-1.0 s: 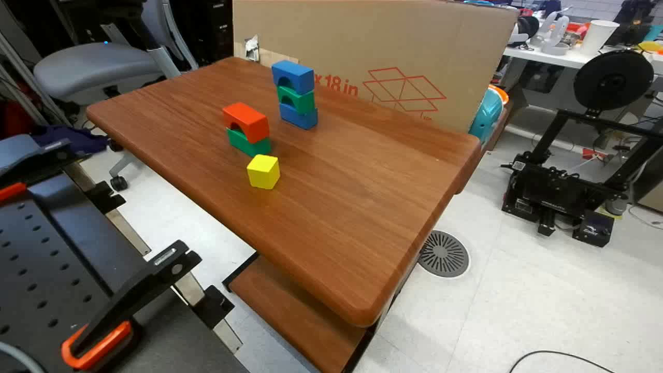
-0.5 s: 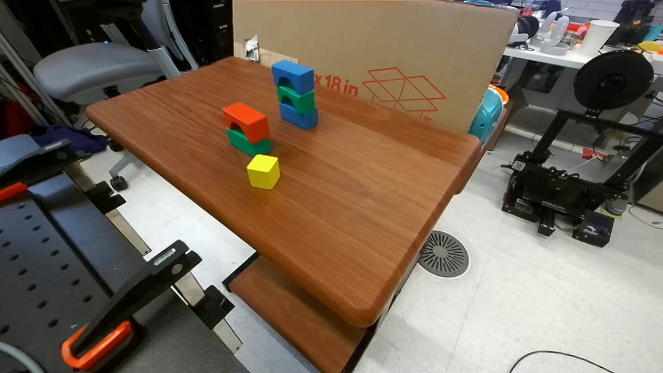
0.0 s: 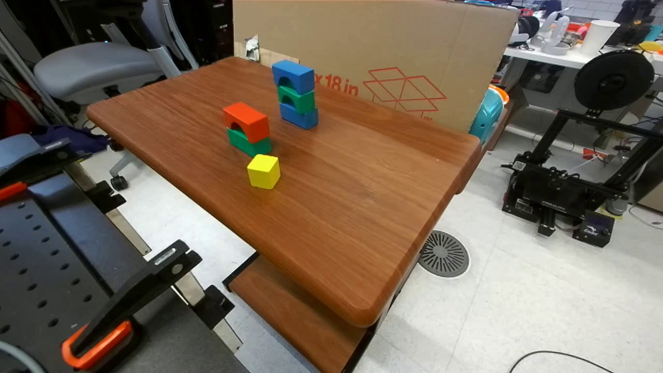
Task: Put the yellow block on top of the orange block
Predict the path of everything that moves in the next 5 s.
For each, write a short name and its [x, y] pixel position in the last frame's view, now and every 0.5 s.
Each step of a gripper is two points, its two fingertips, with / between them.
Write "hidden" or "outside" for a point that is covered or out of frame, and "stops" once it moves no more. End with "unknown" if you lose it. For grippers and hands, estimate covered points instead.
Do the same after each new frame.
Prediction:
yellow block: [263, 172] [263, 172] [263, 172] [263, 172] [263, 172] [263, 172] [263, 172] [263, 172] [263, 172] [263, 172] [251, 158]
gripper: outside outside outside [132, 65]/[72, 35] [208, 138]/[150, 106] [265, 185]/[203, 158] [290, 207]/[226, 185] [289, 213]/[228, 192] [296, 204]/[235, 186] [282, 187]/[230, 174] [268, 183]/[248, 178]

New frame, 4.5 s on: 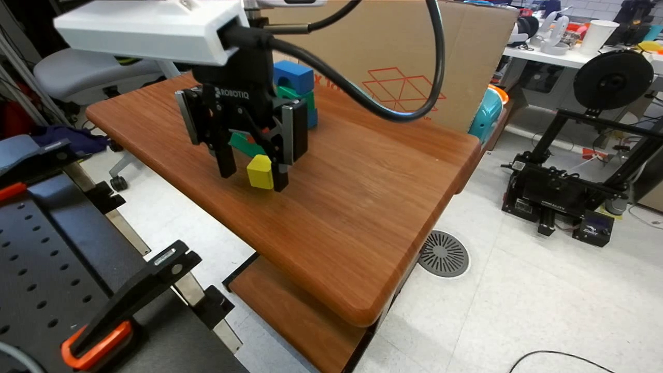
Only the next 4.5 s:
yellow block: [263, 172] [250, 157] [239, 142] [237, 124] [236, 106] [235, 92] [240, 96] stops
gripper: [280, 186]/[230, 175] [268, 182]/[248, 177] [239, 152]/[220, 144] [220, 85]/[203, 76] [225, 92]/[210, 83] [237, 108]/[223, 99] [242, 114]/[229, 106] [251, 112]/[224, 95] [240, 74]/[201, 54] [187, 43]/[148, 21]

